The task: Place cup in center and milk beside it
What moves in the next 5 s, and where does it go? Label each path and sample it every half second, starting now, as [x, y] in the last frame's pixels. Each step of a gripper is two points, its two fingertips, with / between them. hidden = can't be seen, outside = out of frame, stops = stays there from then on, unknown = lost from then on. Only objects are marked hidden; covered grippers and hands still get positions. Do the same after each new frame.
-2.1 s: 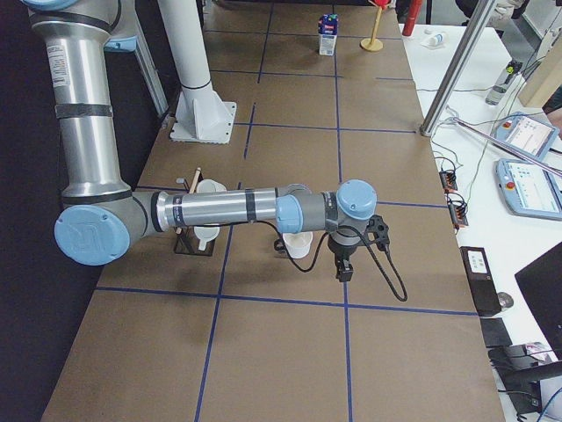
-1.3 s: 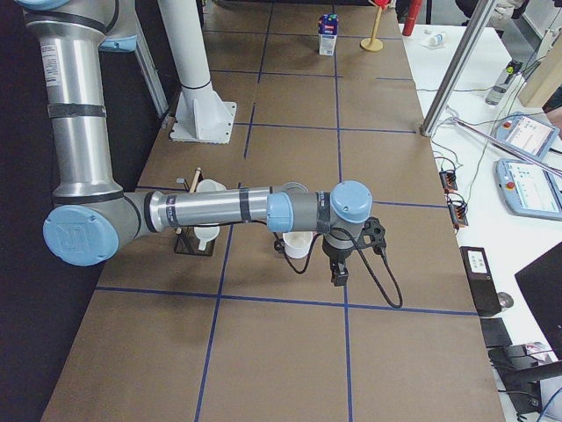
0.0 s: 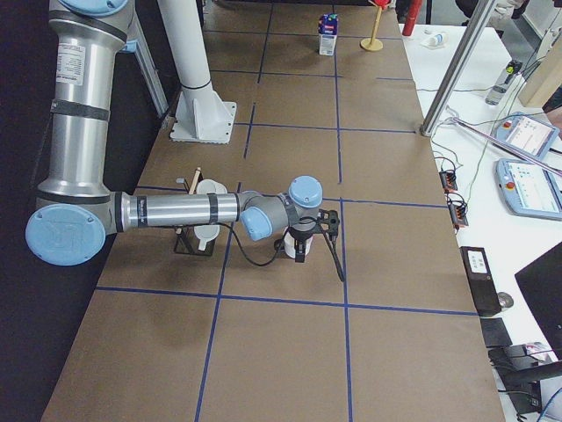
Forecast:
white cup with dark handle: [297, 243] [302, 211] [307, 179] [311, 149] [315, 127] [315, 119] [314, 122] hidden hidden hidden hidden
robot's left gripper: outside outside outside outside outside outside outside/[333, 4] [333, 11]/[333, 17] [331, 16]/[331, 23] [328, 23]/[328, 29] [327, 28]/[327, 32]
robot's right gripper: [300, 234]/[299, 258] [299, 242]/[299, 260] [304, 221]/[304, 223] [312, 145]/[311, 147] [315, 123]/[315, 124] [313, 122]/[313, 124] [322, 114]/[319, 127] [325, 134]/[323, 153] [324, 137]/[323, 156] stops

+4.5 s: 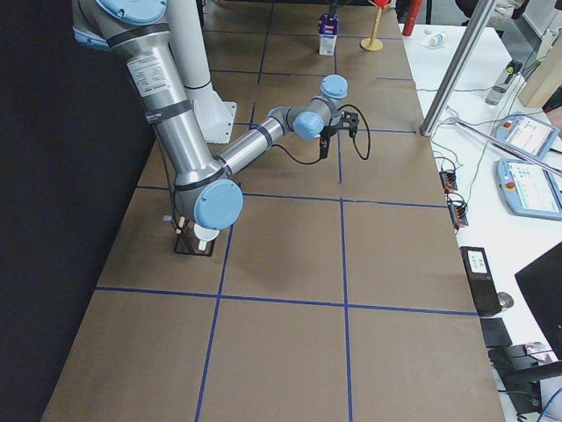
blue and white milk carton: [328, 34] [334, 34] [340, 34] [333, 55] [321, 82] [316, 96] stops
robot's left gripper: [328, 22]/[328, 29] [327, 28]/[326, 32] [337, 26]/[337, 29] [332, 51]/[333, 54] [317, 80]/[318, 85] [314, 87]/[315, 91] [321, 66]/[324, 74] [339, 23]/[338, 30] outside/[344, 4] outside outside
robot's right gripper: [324, 138]/[322, 157] [323, 138]/[322, 157] [324, 140]/[322, 160] [325, 152]/[324, 173] [326, 156]/[325, 177] [327, 156]/[325, 178] [328, 155]/[327, 176] [336, 163]/[335, 187] [334, 196]/[338, 222] [326, 229]/[334, 258] [324, 236]/[331, 265]

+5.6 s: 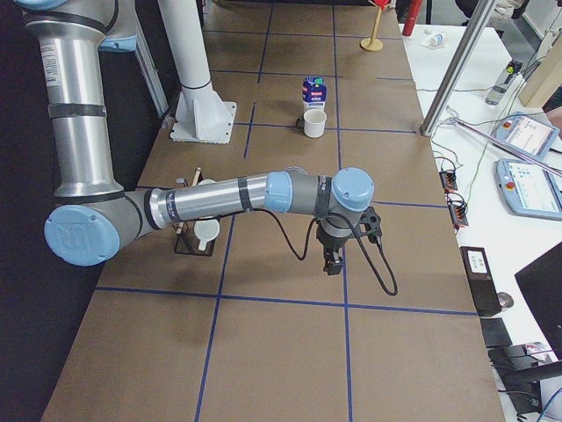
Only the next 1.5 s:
robot's right gripper: [320, 239]/[327, 269] [309, 248]/[314, 279] [303, 264]/[308, 295] [302, 269]/[306, 301]

